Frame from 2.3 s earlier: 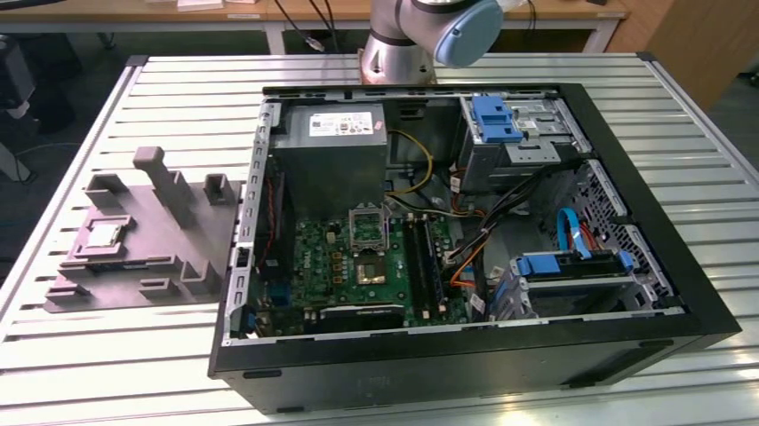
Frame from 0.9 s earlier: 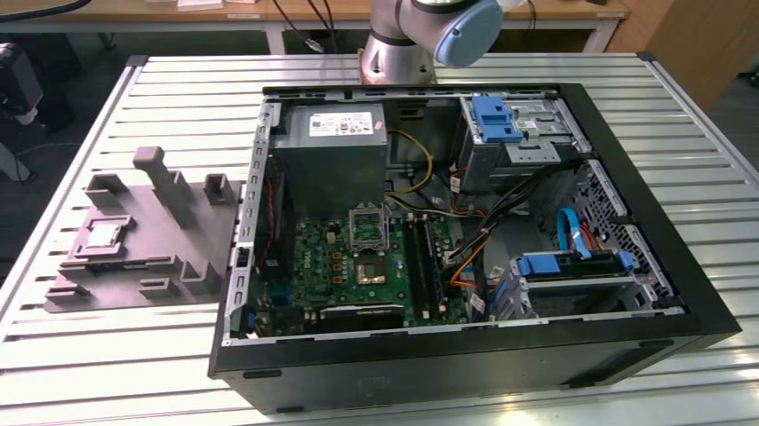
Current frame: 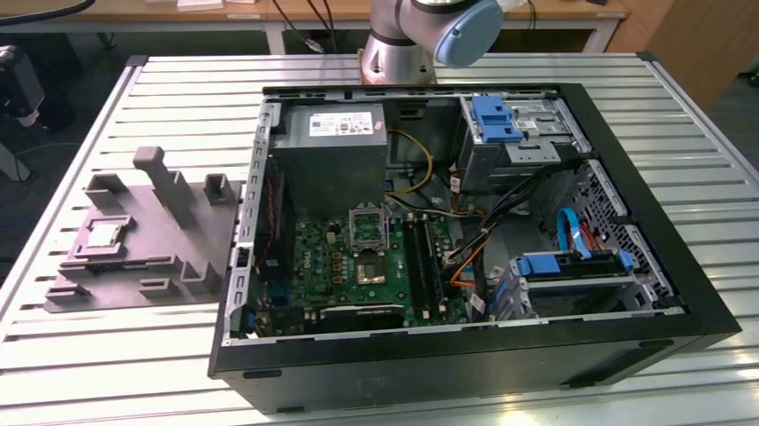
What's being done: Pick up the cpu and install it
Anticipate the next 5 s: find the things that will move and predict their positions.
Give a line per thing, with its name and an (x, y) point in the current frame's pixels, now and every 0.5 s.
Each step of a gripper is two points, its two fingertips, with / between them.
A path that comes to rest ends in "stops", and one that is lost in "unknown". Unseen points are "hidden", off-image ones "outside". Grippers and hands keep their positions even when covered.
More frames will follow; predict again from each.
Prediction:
gripper: (42, 148)/outside (44, 150)/(1, 152) (45, 150)/(1, 153) (46, 152)/(3, 155) (48, 154)/(6, 157) (51, 157)/(8, 159) (53, 160)/(11, 162) (55, 162)/(14, 165) stops

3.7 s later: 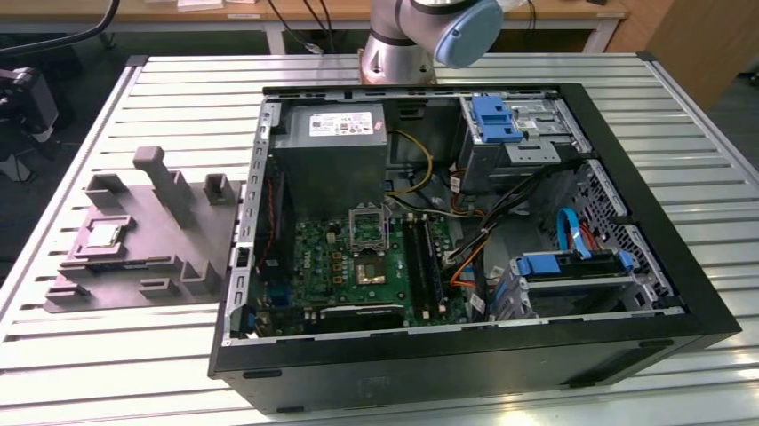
gripper: (55, 162)/(14, 165) (56, 162)/(14, 165) (56, 163)/(14, 166) (60, 167)/(18, 170) (62, 170)/(20, 173) (66, 174)/(24, 177) (67, 176)/(27, 179) (68, 177)/(27, 180) stops

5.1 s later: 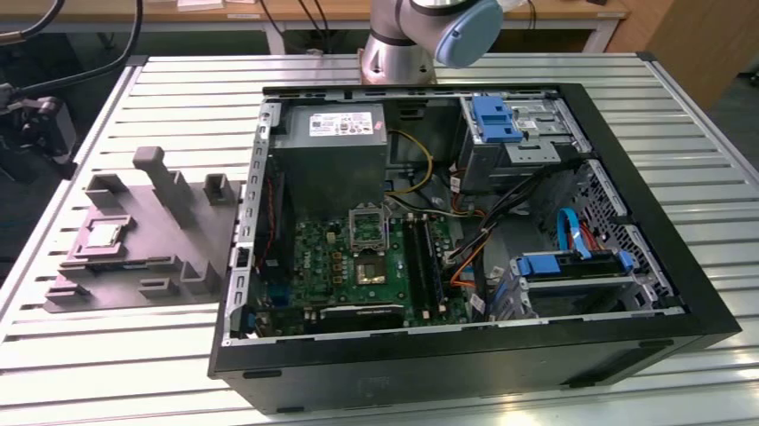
gripper: (73, 182)/(32, 185) (79, 187)/(39, 190) (81, 190)/(42, 193) (82, 191)/(43, 194) (84, 193)/(45, 196) (87, 196)/(48, 199) (89, 199)/(51, 202) (91, 200)/(53, 204) stops

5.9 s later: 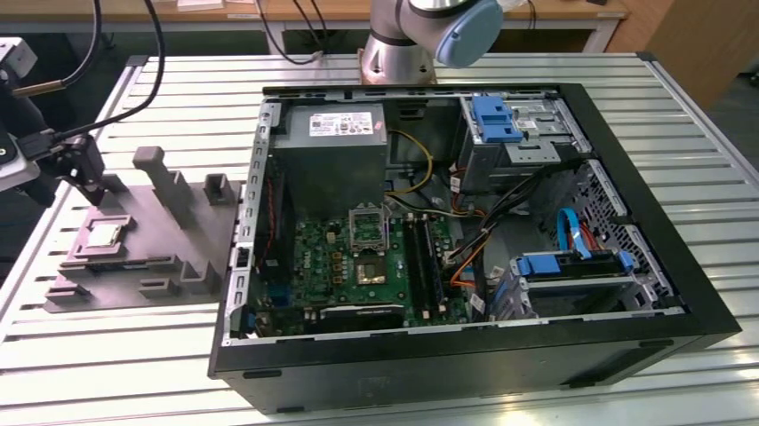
gripper: (100, 208)/(58, 211) (103, 211)/(61, 214) (103, 211)/(61, 214) (103, 211)/(61, 214) (105, 213)/(63, 216) (108, 217)/(67, 220) (111, 222)/(70, 226) (113, 222)/(72, 225) (114, 223)/(73, 227) stops

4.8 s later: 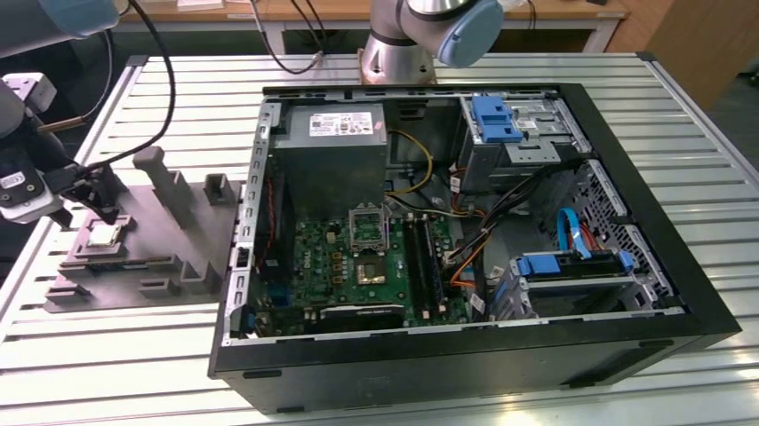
gripper: (116, 227)/(75, 230) (116, 229)/(76, 232) (117, 229)/(76, 233) (118, 231)/(78, 234) (119, 233)/(80, 236) (121, 234)/(81, 237) (122, 235)/(83, 238) stops

